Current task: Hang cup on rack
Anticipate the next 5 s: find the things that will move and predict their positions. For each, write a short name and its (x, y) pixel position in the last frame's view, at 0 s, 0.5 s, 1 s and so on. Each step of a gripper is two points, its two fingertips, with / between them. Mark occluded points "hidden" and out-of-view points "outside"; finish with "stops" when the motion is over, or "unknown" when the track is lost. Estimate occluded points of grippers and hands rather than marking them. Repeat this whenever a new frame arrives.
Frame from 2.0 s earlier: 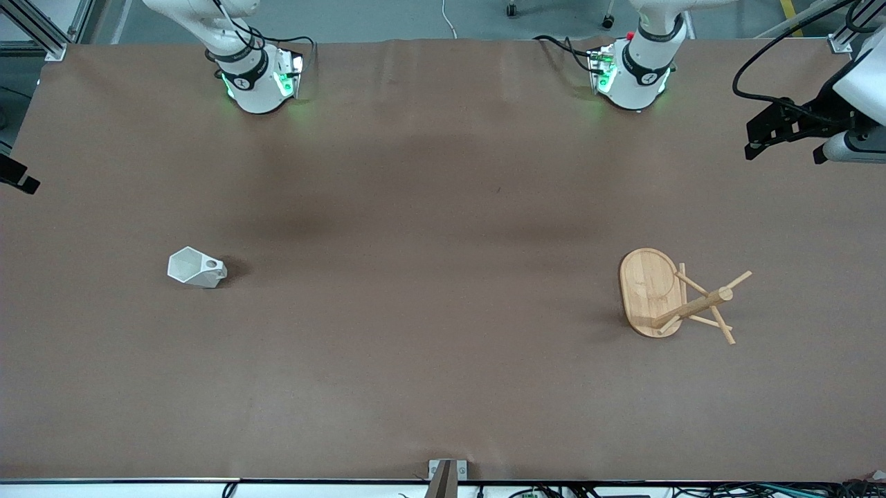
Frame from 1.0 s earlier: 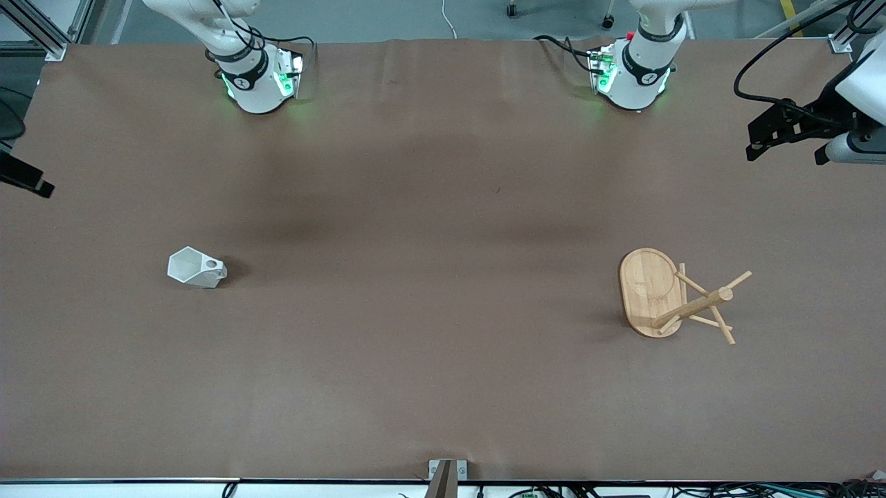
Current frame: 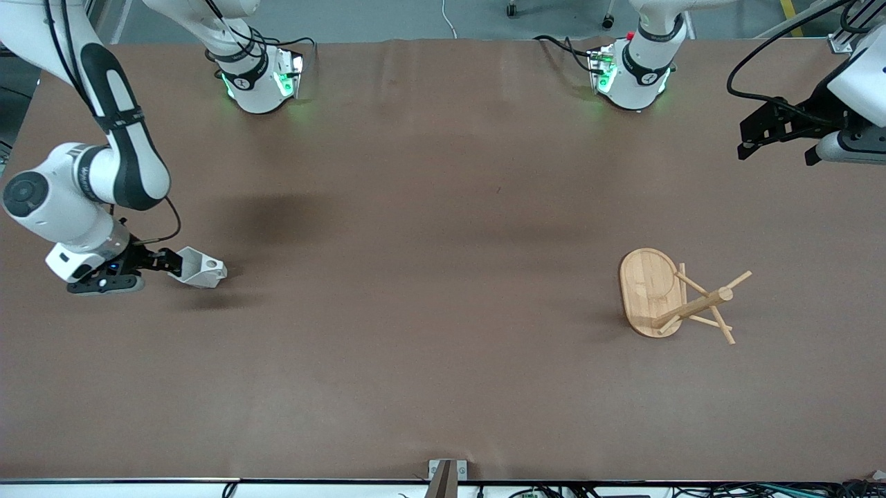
white faceted cup: (197, 267) (197, 267) (198, 268) (197, 266) (204, 254) (296, 239) (400, 226) (446, 218) (457, 207) (455, 199) (453, 199)
robot's left gripper: (742, 155)/(804, 160) (743, 155)/(804, 162) (738, 178)/(798, 185) (717, 182)/(776, 192) (698, 191)/(752, 203) (654, 184)/(707, 201) (575, 147)/(624, 176) (482, 122)/(519, 163) (467, 160)/(493, 207) (464, 170)/(486, 216) (457, 172)/(477, 218)
robot's right gripper: (137, 276)/(175, 272) (159, 276)/(185, 272) (170, 274)/(180, 273) (179, 270)/(181, 270) (176, 260)/(178, 259) (283, 250)/(284, 249) (393, 234)/(393, 234) (438, 223)/(438, 223) (446, 213)/(447, 213) (447, 206)/(448, 205) (446, 204)/(447, 203)

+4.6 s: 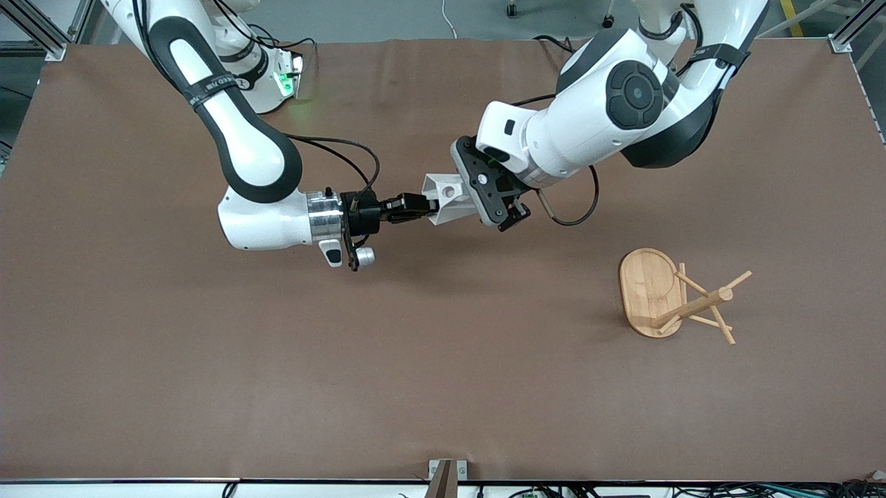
white faceted cup: (454, 198) (453, 199) (451, 200) (450, 201) (451, 203) (457, 213) (475, 232) (503, 256) (541, 274) (581, 282) (592, 274)
robot's left gripper: (463, 170)/(484, 216) (456, 173)/(476, 219) (452, 176)/(470, 218) (453, 177)/(468, 215) (460, 181)/(475, 218) (465, 187)/(481, 223) (483, 204)/(502, 238) (497, 226)/(529, 249) (532, 247)/(569, 260) (575, 260)/(613, 268) (584, 249)/(618, 262)
robot's right gripper: (447, 205)/(448, 204) (446, 204)/(447, 203) (444, 207)/(445, 206) (443, 207)/(444, 206) (438, 197)/(445, 192) (409, 210)/(423, 197) (287, 247)/(318, 243) (95, 242)/(146, 249) outside/(55, 186) outside/(28, 163) outside/(38, 162)

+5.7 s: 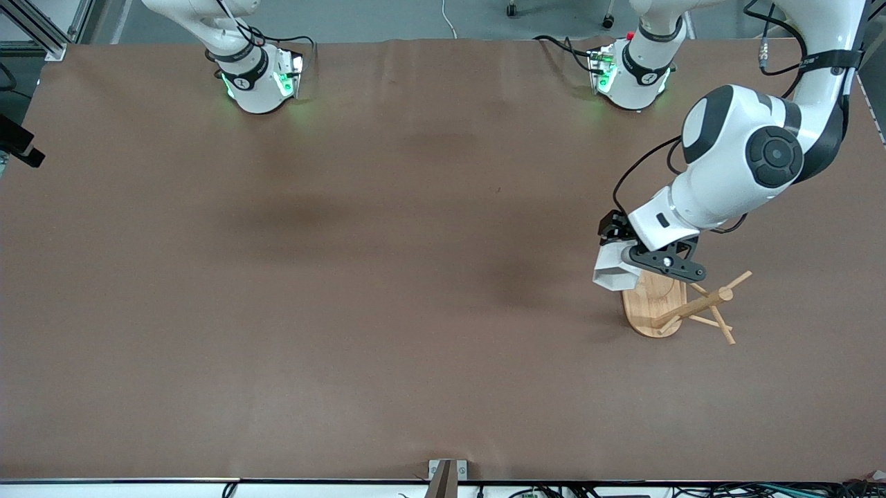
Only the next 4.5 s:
white faceted cup: (616, 266) (634, 267) (643, 270) (649, 275) (651, 279) (654, 283) (663, 286) (672, 295) stops
robot's left gripper: (604, 241)/(638, 252) (625, 243)/(658, 254) (631, 246)/(664, 257) (637, 252)/(670, 263) (637, 255)/(670, 266) (638, 258)/(671, 269) (649, 261)/(681, 272) (654, 266)/(687, 277) (663, 267)/(706, 279) (705, 232)/(758, 242)

